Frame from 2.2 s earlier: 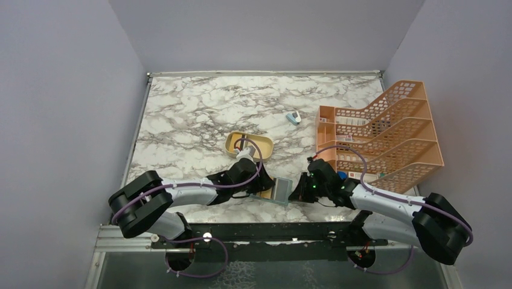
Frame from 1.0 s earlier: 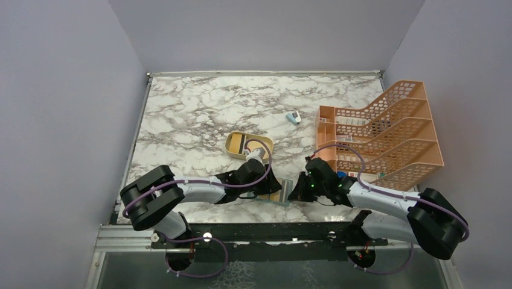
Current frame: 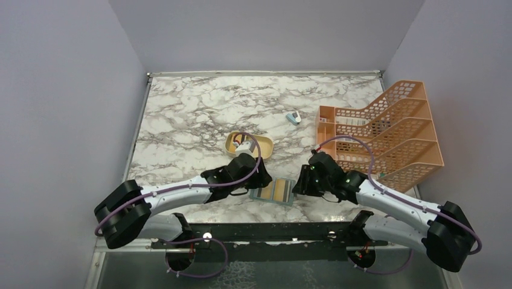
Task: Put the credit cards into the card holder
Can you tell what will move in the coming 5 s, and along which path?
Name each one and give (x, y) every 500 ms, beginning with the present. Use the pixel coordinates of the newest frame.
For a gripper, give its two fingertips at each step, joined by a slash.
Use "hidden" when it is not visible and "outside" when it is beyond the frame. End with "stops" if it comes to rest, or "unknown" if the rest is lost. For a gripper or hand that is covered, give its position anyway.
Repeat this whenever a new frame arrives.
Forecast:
robot's left gripper: (260, 178)/(270, 178) (245, 177)/(257, 175) (254, 184)/(265, 182) (264, 183)/(268, 182) (266, 184)/(266, 184) (267, 184)/(267, 184) (266, 185)/(266, 185) (262, 186)/(266, 185) (253, 185)/(259, 183) (257, 186)/(265, 184) (263, 190)/(271, 187)
robot's right gripper: (293, 190)/(301, 191) (296, 191)/(299, 192) (297, 191)/(299, 192) (290, 190)/(291, 190) (282, 186)/(283, 186) (278, 185)/(279, 185) (277, 185)/(278, 185) (279, 186)/(280, 186) (265, 179)/(269, 180) (282, 180)/(291, 181) (283, 187)/(296, 188)

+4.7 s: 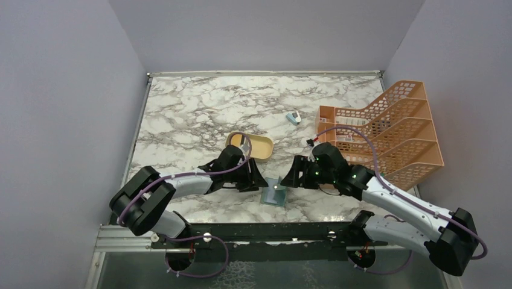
green card holder: (274, 192) (274, 192) (280, 191) (285, 192) (280, 191) (280, 190) (276, 189) (271, 190) stops
robot's left gripper: (260, 188)/(268, 185) (264, 191)/(271, 188) (268, 190)/(269, 189) (277, 186)/(277, 186) (267, 186)/(267, 186) (265, 188)/(265, 188) (261, 186)/(261, 186) (269, 181)/(272, 180) (276, 186)/(283, 185) (241, 185)/(254, 182) (250, 189)/(262, 185)
robot's right gripper: (282, 183)/(294, 184) (284, 189)/(297, 190) (291, 192)/(298, 192) (288, 194)/(293, 194) (290, 191)/(301, 190) (287, 193)/(301, 191) (297, 189)/(299, 189) (293, 190)/(294, 189) (292, 190)/(294, 190) (296, 193)/(297, 193) (296, 193)/(297, 193)

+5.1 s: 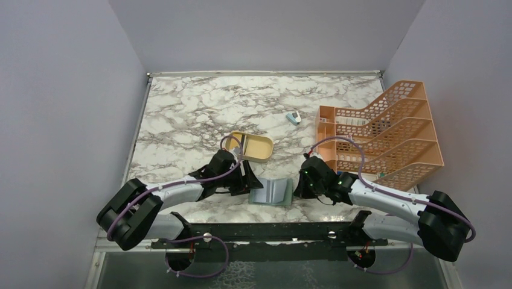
robot's left gripper: (252, 190)/(263, 186) (264, 187)/(272, 182) (282, 188)/(288, 186) (283, 191)/(285, 191) (277, 187)/(278, 187) stops
robot's right gripper: (295, 193)/(296, 193) (295, 193)/(296, 193) (295, 191)/(296, 191) (294, 190)/(297, 190) (290, 189)/(297, 190) (290, 190)/(298, 192) (284, 189)/(294, 192) stops

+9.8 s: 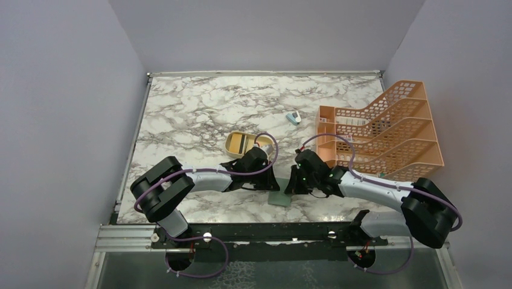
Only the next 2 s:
robot's left gripper: (279, 189)/(279, 189) (278, 189)/(279, 189) (277, 189)/(279, 189) (258, 154)/(280, 155) (230, 135)/(254, 137)
robot's right gripper: (285, 192)/(286, 192) (284, 192)/(286, 192) (284, 191)/(286, 191) (287, 160)/(302, 160) (303, 146)/(324, 146)

